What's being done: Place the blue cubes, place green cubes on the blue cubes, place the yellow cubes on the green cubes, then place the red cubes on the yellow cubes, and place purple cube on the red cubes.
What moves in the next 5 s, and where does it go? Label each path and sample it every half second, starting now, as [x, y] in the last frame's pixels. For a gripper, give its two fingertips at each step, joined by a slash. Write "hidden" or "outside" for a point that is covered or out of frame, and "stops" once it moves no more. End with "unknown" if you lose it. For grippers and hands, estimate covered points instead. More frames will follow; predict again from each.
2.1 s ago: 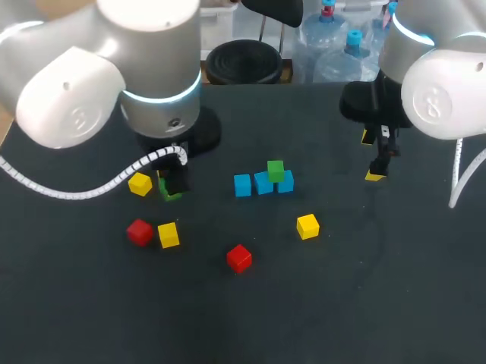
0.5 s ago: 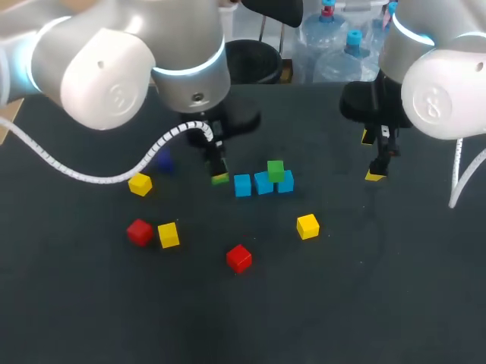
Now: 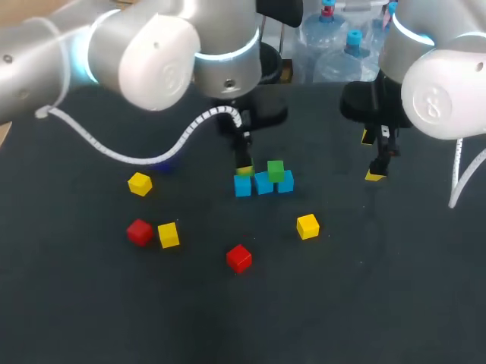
green cube: [245, 168] [248, 172] [248, 172] [249, 172] [252, 172] [253, 173] [254, 174] stops
robot's left gripper: [242, 156]/[244, 168] [245, 163]/[248, 174] [244, 162]/[247, 174] [247, 162]/[250, 173] [249, 163]/[252, 173] [251, 164]/[254, 175] [252, 165]/[256, 176] [253, 165]/[256, 175] [253, 166]/[256, 176] [252, 165]/[256, 178] [247, 154]/[259, 185]

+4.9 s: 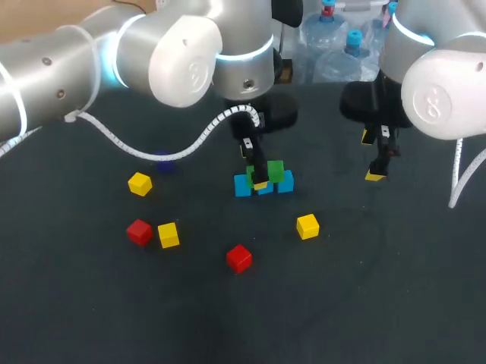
robot's left gripper: [249, 157]/[259, 184] [229, 149]/[245, 181] [198, 156]/[219, 189] [179, 159]/[201, 195] [152, 154]/[182, 187] [117, 177]/[153, 210] [121, 174]/[157, 207] [121, 174]/[157, 207] [126, 178]/[159, 213] [140, 192]/[167, 226] [145, 197]/[171, 232]
robot's right gripper: [372, 178]/[368, 144] [372, 178]/[368, 144] [372, 178]/[368, 144] [372, 178]/[368, 144] [372, 178]/[368, 144] [372, 178]/[368, 144] [367, 186]/[355, 152] [351, 229]/[324, 198] [344, 227]/[318, 197] [353, 221]/[329, 190] [412, 208]/[398, 177]

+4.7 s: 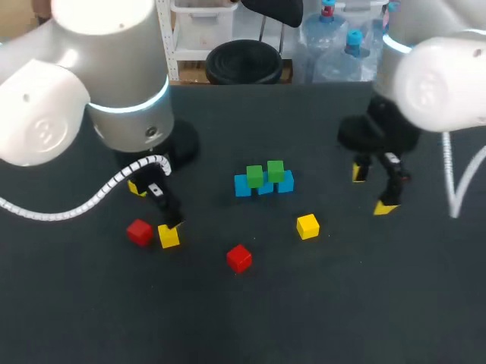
yellow cube: [169, 235] [169, 235] [169, 235] [169, 235] [169, 235] [171, 234] [181, 220] [204, 186] [232, 170] [264, 167] [268, 171]
robot's left gripper: [143, 191]/[169, 225] [145, 199]/[172, 234] [158, 196]/[178, 236] [156, 209]/[173, 247] [162, 219]/[176, 255] [163, 227]/[172, 249] [172, 216]/[177, 229] [207, 165]/[211, 180] [217, 169]/[219, 183] [263, 161]/[264, 174] [266, 165]/[268, 179]
robot's right gripper: [377, 212]/[357, 182] [418, 203]/[406, 171] stops

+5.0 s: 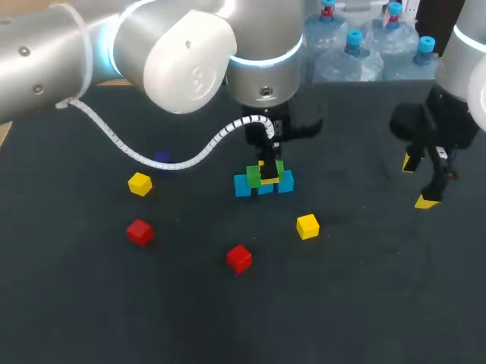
yellow cube: [268, 171] [279, 159] [276, 159] [271, 164] [270, 164] [270, 164] [268, 164] [267, 164] stops
robot's left gripper: [266, 165]/[268, 179] [282, 149]/[282, 162] [275, 153]/[276, 165] [269, 157]/[271, 169] [270, 159]/[272, 170] [268, 158]/[270, 170] [266, 158]/[268, 169] [265, 158]/[267, 169] [264, 158]/[267, 169] [263, 159]/[265, 169] [261, 154]/[266, 173]

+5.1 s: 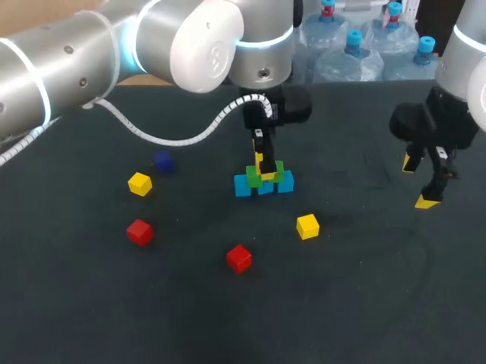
robot's left gripper: [261, 151]/[267, 175] [256, 129]/[267, 164] [223, 132]/[243, 173] [203, 134]/[227, 176] [150, 150]/[183, 187] [146, 151]/[179, 186] stops
robot's right gripper: [421, 206]/[409, 172] [421, 206]/[409, 172] [421, 206]/[409, 172] [421, 206]/[409, 172] [421, 206]/[409, 172] [416, 209]/[400, 174] [371, 238]/[342, 202] [356, 238]/[327, 205] [337, 237]/[307, 204] [325, 236]/[300, 205] [320, 236]/[298, 205]

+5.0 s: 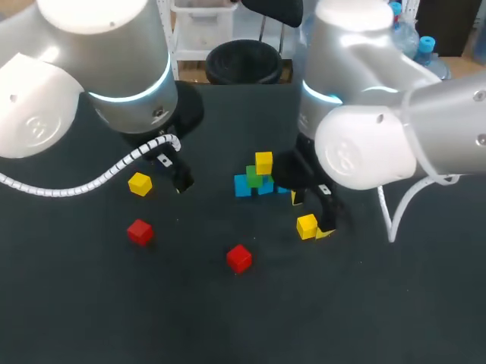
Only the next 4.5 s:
yellow cube: [308, 227] [308, 227] [303, 221] [304, 207] [308, 184] [303, 175] [295, 160] [291, 165] [289, 162] [288, 162]
robot's right gripper: [320, 236]/[298, 205] [317, 240]/[297, 210] [307, 231]/[300, 220] [309, 215]/[303, 203] [312, 195]/[304, 183] [308, 185]/[301, 174] [300, 171]/[293, 160] [295, 176]/[289, 165] stops

